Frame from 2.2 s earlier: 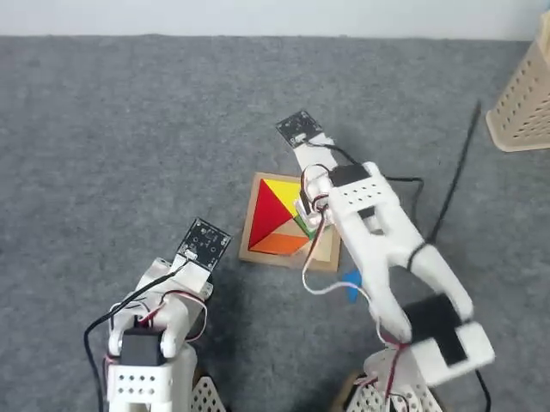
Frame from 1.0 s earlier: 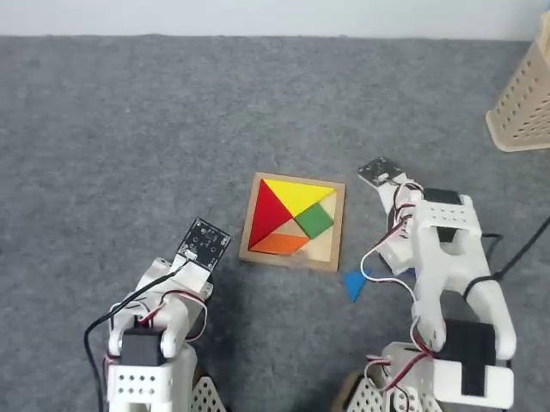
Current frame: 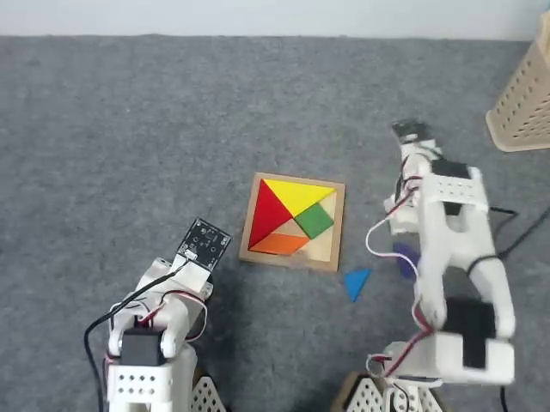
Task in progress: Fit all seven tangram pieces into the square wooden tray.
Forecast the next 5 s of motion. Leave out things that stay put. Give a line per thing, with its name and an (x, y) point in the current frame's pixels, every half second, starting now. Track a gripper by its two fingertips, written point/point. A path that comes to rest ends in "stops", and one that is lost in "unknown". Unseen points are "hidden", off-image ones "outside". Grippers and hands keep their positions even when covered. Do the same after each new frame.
purple triangle piece: (408, 259) hidden (409, 272) (408, 269) (406, 264) hidden (419, 265) (375, 234) (320, 226) (318, 224) (313, 226)
right gripper: (402, 234)/(418, 232) (402, 269)/(421, 256) (401, 261)/(420, 251) (395, 246)/(414, 239) (390, 265)/(409, 253) (402, 278)/(419, 265) (409, 259)/(419, 254) (368, 225)/(377, 222) (315, 216)/(324, 214) (315, 212)/(324, 212) (312, 211)/(321, 212)

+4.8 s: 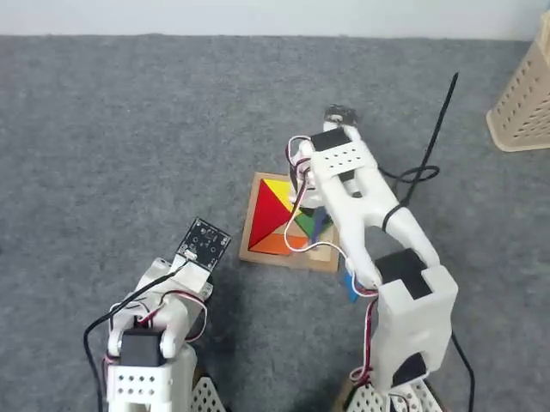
purple triangle piece: (319, 224) (305, 228) (311, 235) (312, 237) (315, 239) (319, 238) (321, 238) (321, 240) (318, 245) (316, 249) hidden
right gripper: (317, 210)/(326, 212) (303, 211)/(313, 213) (315, 207)/(334, 214) (303, 229)/(314, 227) (302, 233)/(309, 230) (308, 227)/(314, 224) (325, 230)/(331, 227) (334, 236)/(340, 234) (331, 244)/(337, 242) (329, 256)/(335, 253) (325, 271)/(331, 268)

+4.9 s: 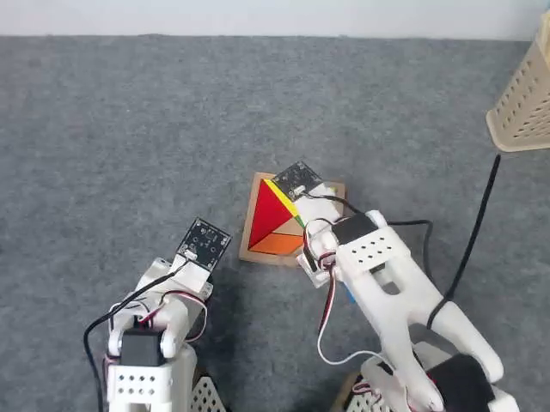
small blue triangle piece: (356, 282) (356, 282) (356, 282) (356, 282) (356, 282) (356, 282) (356, 282) (356, 282) (356, 283) (361, 286) (365, 290)
right gripper: (326, 271)/(332, 268) (324, 270)/(330, 267) (319, 264)/(325, 260) (315, 250)/(321, 247) (317, 239)/(323, 237) (317, 244)/(323, 242) (331, 254)/(337, 252) (344, 270)/(352, 267) (346, 278)/(359, 274) (353, 275)/(371, 272) (367, 264)/(386, 263)

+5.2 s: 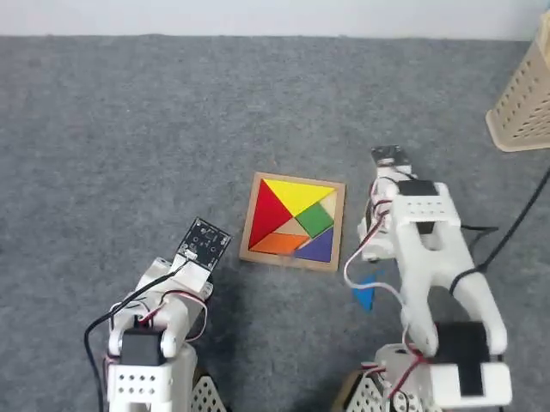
small blue triangle piece: (365, 291) (365, 291) (370, 282) (375, 264) (376, 248) (377, 243) (385, 241) (389, 243) (394, 251) (376, 228) (334, 203)
right gripper: (373, 259)/(392, 258) (356, 283)/(375, 277) (359, 281)/(379, 277) (367, 265)/(386, 261) (366, 242)/(385, 238) (360, 236)/(381, 233) (370, 235)/(392, 234) (377, 239)/(397, 238) (389, 246)/(399, 246) (371, 225)/(380, 224) (330, 200)/(339, 199)

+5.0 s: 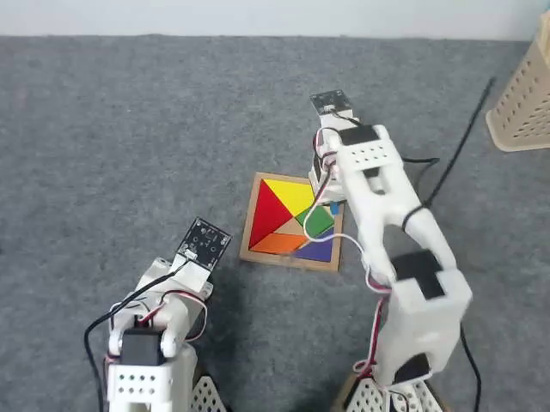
right gripper: (330, 200)/(339, 199) (335, 199)/(344, 199) (338, 200)/(349, 200) (331, 201)/(347, 201) (320, 202)/(337, 200) (319, 205)/(336, 202) (326, 213)/(342, 210) (333, 223)/(348, 219) (337, 240)/(352, 236) (342, 256)/(355, 252) (350, 273)/(361, 270)

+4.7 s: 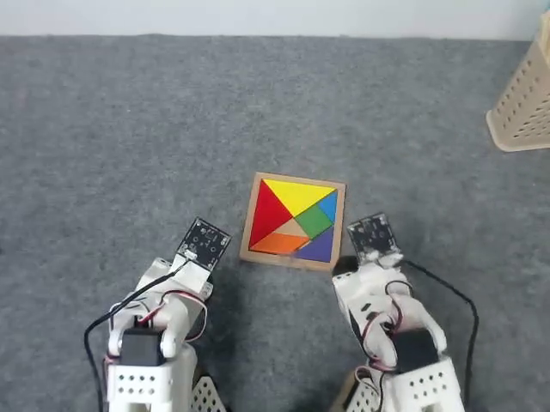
right gripper: (344, 263)/(357, 259) (354, 279)/(364, 277) (365, 285)/(373, 284) (376, 284)/(383, 283) stops

